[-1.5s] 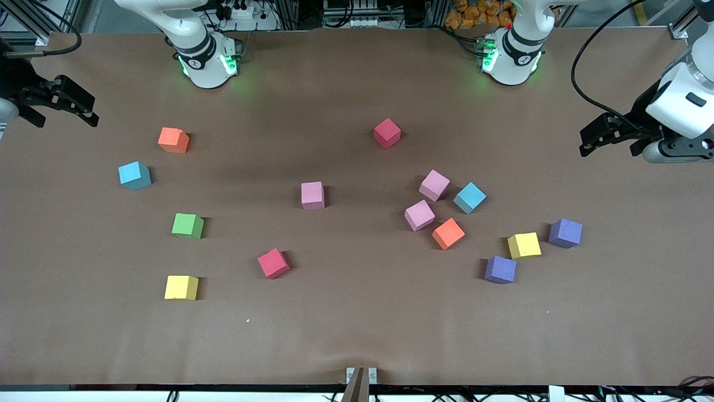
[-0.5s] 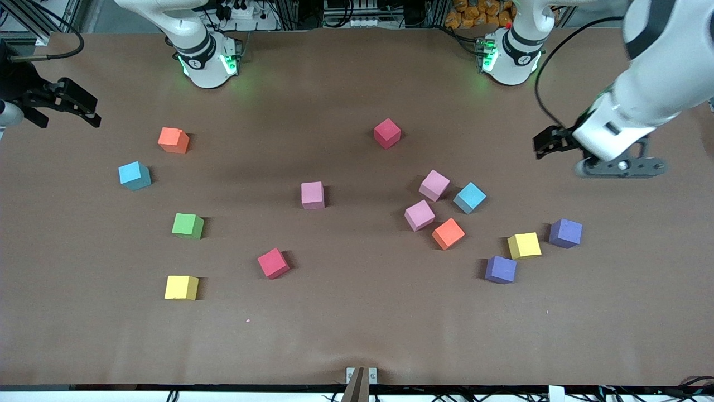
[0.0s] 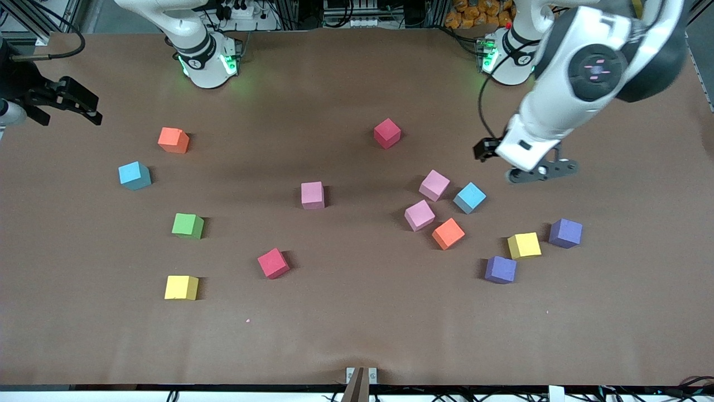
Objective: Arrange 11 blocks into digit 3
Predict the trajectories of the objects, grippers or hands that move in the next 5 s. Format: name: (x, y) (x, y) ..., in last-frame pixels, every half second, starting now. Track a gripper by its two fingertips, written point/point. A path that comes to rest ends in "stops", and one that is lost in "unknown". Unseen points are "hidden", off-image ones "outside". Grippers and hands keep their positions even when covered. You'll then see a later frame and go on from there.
robot's left gripper: (482, 160)/(519, 153) (421, 148)/(451, 135) (395, 147)/(420, 132) (387, 150)/(409, 134) (382, 148)/(403, 132) (379, 146)/(400, 130) (379, 143)/(399, 127) (374, 142)/(388, 134) (360, 134)/(376, 131) (353, 135)/(370, 134) (353, 133)/(370, 133)
robot's right gripper: (52, 122)/(100, 121) (62, 126)/(109, 124) (78, 134)/(125, 131) (98, 145)/(144, 141) (124, 158)/(167, 151) (174, 180)/(213, 172) (241, 182)/(277, 179) (264, 198)/(295, 197) (277, 197)/(307, 197) (280, 197)/(310, 197) (292, 197)/(320, 196)

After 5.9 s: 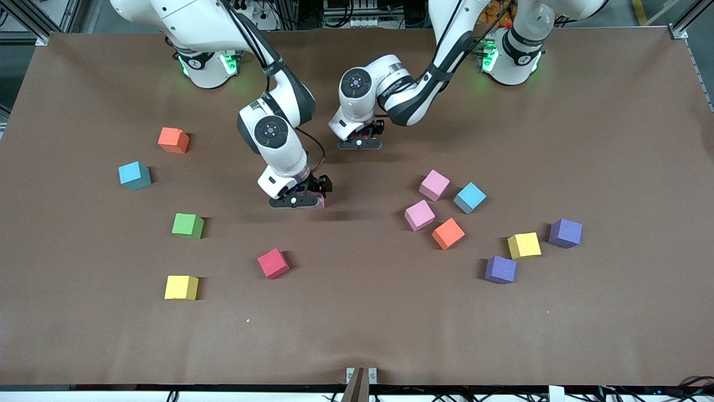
pink block: (312, 195) (312, 195) (312, 195) (300, 198) (296, 196) (310, 182) (316, 168) (322, 155) (328, 141) (330, 138) (334, 137)
robot's left gripper: (351, 135)/(370, 135) (350, 134)/(377, 132) (379, 149)/(410, 142) (431, 183)/(461, 169) (434, 192)/(460, 176) (433, 200)/(454, 180) (434, 198)/(454, 177) (434, 198)/(453, 176) (432, 197)/(450, 174) (431, 197)/(447, 175) (431, 197)/(441, 183)
robot's right gripper: (294, 196)/(323, 195) (298, 197)/(325, 195) (304, 196)/(321, 195) (290, 196)/(307, 191) (284, 197)/(300, 188) (301, 184)/(312, 171) (312, 169)/(315, 154) (331, 146)/(332, 131) (326, 147)/(327, 133) (328, 145)/(329, 130) (334, 143)/(335, 129)

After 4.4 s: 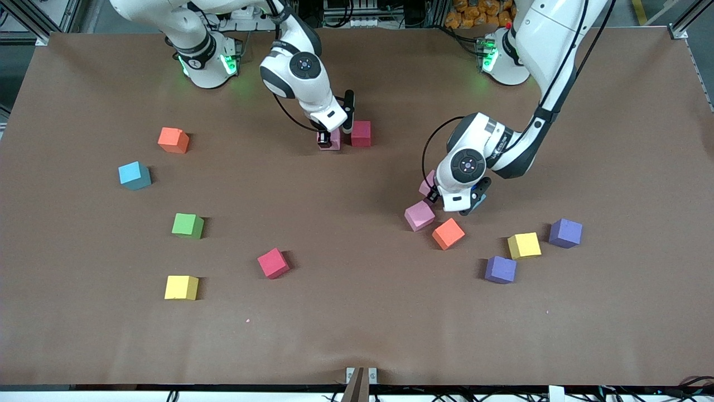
pink block: (329, 138) (333, 137) (337, 136) (340, 134) stops
pink block: (434, 185) (434, 185) (431, 190) (431, 191) (424, 180) (413, 162) (403, 152) (393, 141) (390, 140) stops
robot's left gripper: (431, 196)/(448, 174) (432, 196)/(442, 182) (429, 201)/(439, 188) (430, 202)/(440, 188) (426, 192)/(434, 176) (414, 170)/(419, 154) (408, 161)/(408, 145) (397, 149)/(396, 133) (393, 149)/(393, 134) stops
robot's right gripper: (328, 145)/(329, 131) (331, 144)/(332, 130) (336, 142)/(337, 128) (341, 141)/(342, 127) (341, 141)/(343, 127) (341, 144)/(343, 124) (342, 141)/(346, 121) (339, 142)/(343, 118) (309, 149)/(317, 124) (268, 191)/(285, 166) (242, 229)/(270, 210)

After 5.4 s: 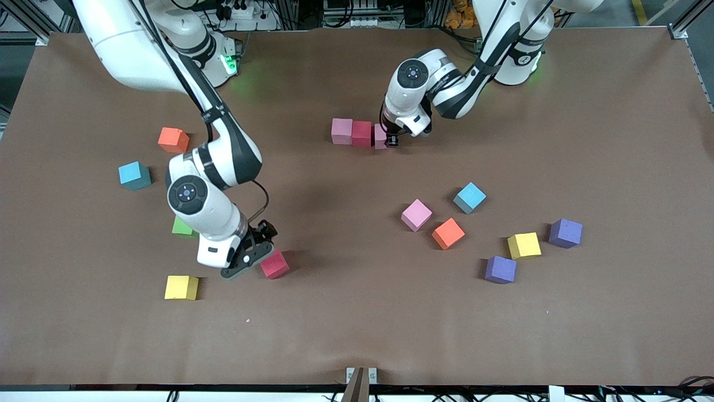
red block: (273, 264) (273, 264) (273, 264) (273, 264) (274, 262) (275, 258) (278, 239) (316, 191) (331, 173) (333, 166) (335, 160)
robot's left gripper: (388, 144)/(387, 129) (387, 144)/(387, 129) (386, 142)/(385, 127) (385, 142)/(385, 127) (383, 146)/(383, 121) (383, 145)/(382, 120) (387, 151)/(389, 125) (413, 200)/(422, 173) (409, 220)/(425, 195) (409, 220)/(429, 199) (412, 222)/(432, 200)
robot's right gripper: (241, 262)/(269, 243) (249, 272)/(277, 254) (257, 272)/(284, 255) (260, 271)/(286, 253) (267, 274)/(289, 259) (268, 269)/(285, 258) (272, 246)/(290, 237) (307, 194)/(326, 190) (323, 177)/(341, 174) (329, 163)/(346, 162) (326, 164)/(343, 163)

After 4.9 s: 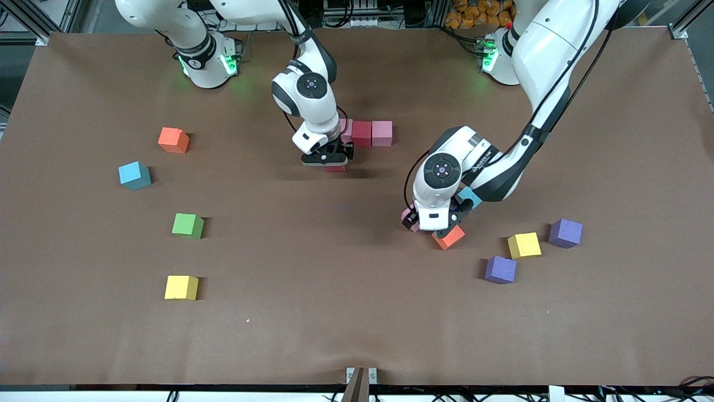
pink block: (416, 214) (416, 214) (416, 214) (416, 214) (416, 215) (408, 216) (394, 218) (383, 217) stops
robot's left gripper: (412, 222)/(432, 200) (412, 223)/(431, 201) (407, 223)/(427, 202) (409, 223)/(426, 206) (412, 223)/(425, 210) (406, 226)/(419, 213) (392, 224)/(406, 213) (376, 218)/(391, 208) stops

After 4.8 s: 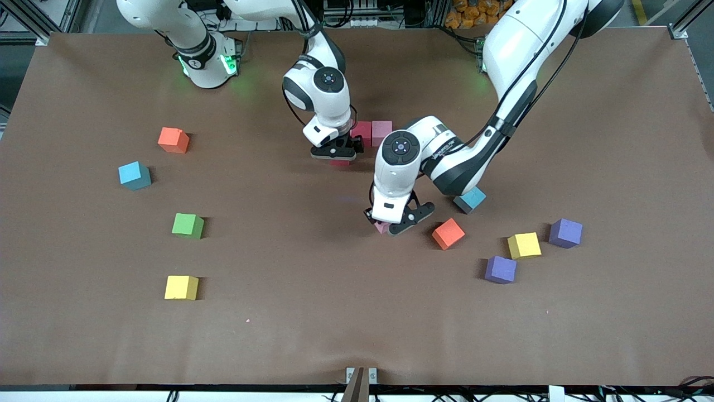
pink block: (383, 220) (380, 219) (372, 217) hidden hidden hidden hidden (419, 221) (426, 222) (429, 221) (433, 220)
green block: (187, 226) (187, 226) (187, 226) (187, 226) (187, 226) (187, 226) (187, 226) (187, 226) (187, 226) (190, 225) (226, 217)
robot's left gripper: (379, 221)/(394, 212) (377, 220)/(392, 211) (368, 217)/(385, 209) (345, 214)/(363, 207) (348, 211)/(365, 204) (369, 214)/(384, 202) (400, 225)/(411, 210) (412, 226)/(423, 210) (426, 230)/(435, 213) (427, 228)/(436, 211) (432, 229)/(440, 212)
robot's right gripper: (327, 155)/(353, 157) (326, 155)/(353, 156) (298, 164)/(329, 162) (230, 205)/(262, 202) (155, 215)/(188, 216) (150, 213)/(182, 213) (149, 213)/(180, 213) (164, 221)/(193, 221) (166, 224)/(195, 225) (179, 227)/(196, 227) (215, 218)/(232, 217)

